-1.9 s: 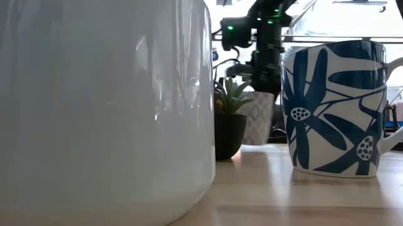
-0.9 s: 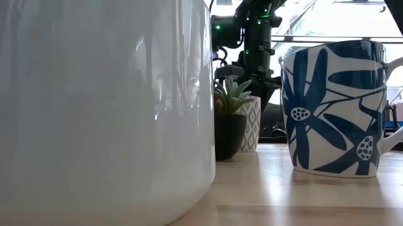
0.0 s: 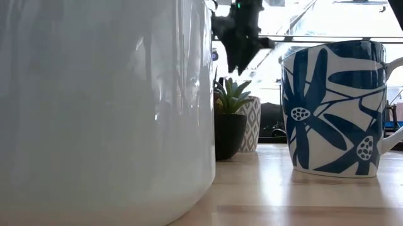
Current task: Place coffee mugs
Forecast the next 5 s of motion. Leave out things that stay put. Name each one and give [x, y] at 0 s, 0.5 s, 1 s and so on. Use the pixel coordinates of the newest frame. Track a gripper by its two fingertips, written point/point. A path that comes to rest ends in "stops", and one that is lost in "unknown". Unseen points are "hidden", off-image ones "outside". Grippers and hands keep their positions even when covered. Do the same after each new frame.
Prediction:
robot's left gripper: [67, 52]/[64, 50] [67, 52]/[64, 50] [67, 52]/[64, 50] [66, 52]/[63, 49] [35, 23]/[26, 14] outside outside outside outside outside outside
robot's right gripper: [233, 74]/[239, 75] [259, 48]/[259, 51] [317, 32]/[313, 36] [340, 64]/[340, 70] [352, 80]/[349, 89] [355, 91]/[353, 99] [376, 106]/[372, 111] [380, 109]/[376, 114] [382, 112]/[378, 117] stops

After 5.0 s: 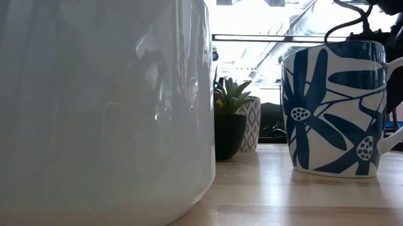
robot's left gripper: outside outside outside outside outside [22, 22]/[21, 21] [93, 54]/[94, 53] [115, 71]/[116, 70] [122, 87]/[122, 87] stops
robot's right gripper: [383, 113]/[378, 117] [383, 113]/[379, 117] [384, 113]/[379, 117] [384, 113]/[379, 117] [378, 113]/[373, 117] [374, 112]/[370, 116] [367, 107]/[364, 112] [365, 107]/[362, 111] [362, 104]/[359, 109] stops

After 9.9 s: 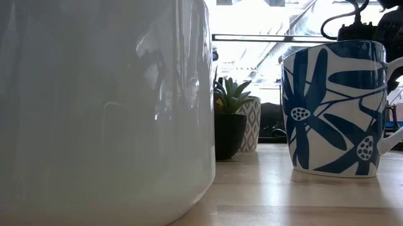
robot's left gripper: [121, 95]/[122, 95] [122, 95]/[124, 95] [119, 95]/[124, 95] [122, 73]/[127, 72] [123, 40]/[127, 35] [83, 6]/outside [63, 21]/[60, 9] [83, 47]/[79, 35] [92, 61]/[86, 50] [99, 59]/[92, 49] [102, 61]/[96, 51]
robot's right gripper: [359, 102]/[357, 108] [359, 102]/[357, 107] [358, 102]/[356, 107] [358, 102]/[356, 107] [361, 104]/[357, 109] [361, 105]/[358, 110] [362, 105]/[358, 110] [358, 106]/[355, 110] [335, 98]/[335, 102] [294, 54]/[295, 61] [278, 47]/[279, 53]

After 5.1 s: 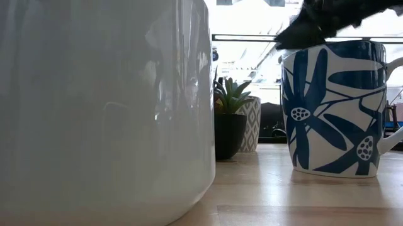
robot's left gripper: [101, 61]/[96, 51] [103, 61]/[98, 53] [96, 65]/[91, 57] stops
robot's right gripper: [274, 41]/[276, 47] [261, 49]/[262, 51] [259, 88]/[261, 90] [254, 88]/[260, 92] [248, 89]/[255, 95] [240, 102]/[248, 108] [236, 113]/[243, 118] [233, 113]/[241, 118] [233, 113]/[241, 118] [237, 122]/[245, 125] [238, 125]/[242, 127]

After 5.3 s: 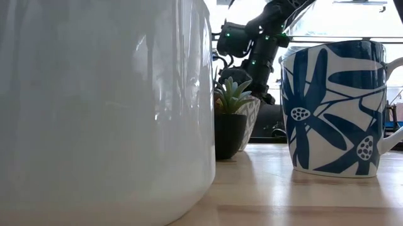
gray and white diamond-patterned mug: [237, 122] [219, 59] [196, 35] hidden hidden [200, 55] [205, 56] [212, 69] [215, 81] [212, 76] [210, 76]
robot's left gripper: [95, 67]/[90, 60] [95, 67]/[90, 60] [96, 67]/[90, 60] [96, 67]/[90, 60] [95, 67]/[90, 60] [95, 67]/[90, 60] [95, 67]/[90, 60] [95, 68]/[90, 61] [71, 76]/[64, 70] [26, 72]/[12, 66] [21, 68]/[5, 63]
robot's right gripper: [239, 125]/[239, 125] [223, 72]/[224, 72] [209, 35]/[209, 35] [199, 57]/[199, 57] [191, 61]/[191, 61] [202, 60]/[202, 60] [213, 63]/[213, 63] [228, 75]/[228, 75] [228, 85]/[228, 85] [223, 82]/[223, 82] [221, 79]/[221, 79]

